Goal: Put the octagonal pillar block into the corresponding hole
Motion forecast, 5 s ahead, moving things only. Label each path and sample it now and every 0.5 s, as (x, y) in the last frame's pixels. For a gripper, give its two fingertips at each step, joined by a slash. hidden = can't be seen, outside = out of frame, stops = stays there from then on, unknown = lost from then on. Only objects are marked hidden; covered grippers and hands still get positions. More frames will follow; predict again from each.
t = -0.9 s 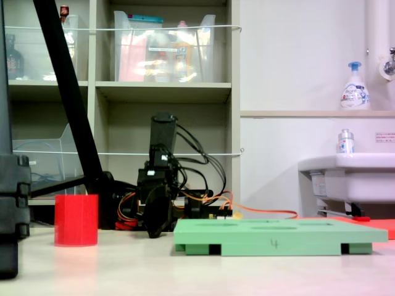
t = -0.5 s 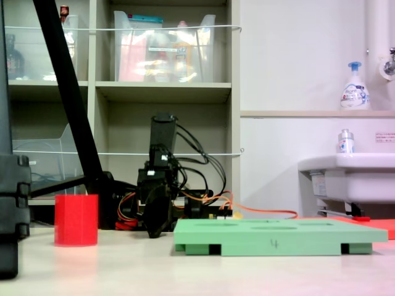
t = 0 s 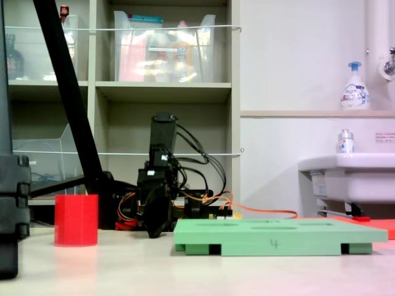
red octagonal pillar block: (77, 220) (77, 220) (77, 220) (77, 220) (77, 220) (78, 219) (91, 203) (145, 174) (212, 191) (218, 199) (219, 199)
black robot gripper: (152, 236)/(156, 236) (111, 208)/(148, 222) (110, 160)/(154, 169) (69, 168)/(131, 190) (38, 185)/(112, 214) (38, 206)/(105, 226) (67, 191)/(119, 203) (126, 163)/(174, 172) (190, 182)/(241, 186) (196, 189)/(248, 195) (198, 190)/(248, 197)

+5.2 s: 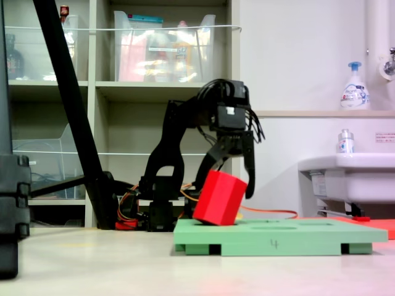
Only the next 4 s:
red octagonal pillar block: (220, 200) (224, 200) (223, 205) (222, 207) (222, 209) (217, 216) stops
black robot gripper: (198, 190)/(249, 198) (202, 192)/(252, 199) (202, 196)/(252, 204) (201, 197)/(251, 205) (200, 197)/(250, 204) (190, 202)/(242, 211) (180, 167)/(241, 184) (170, 186)/(209, 197) (159, 220)/(170, 222)

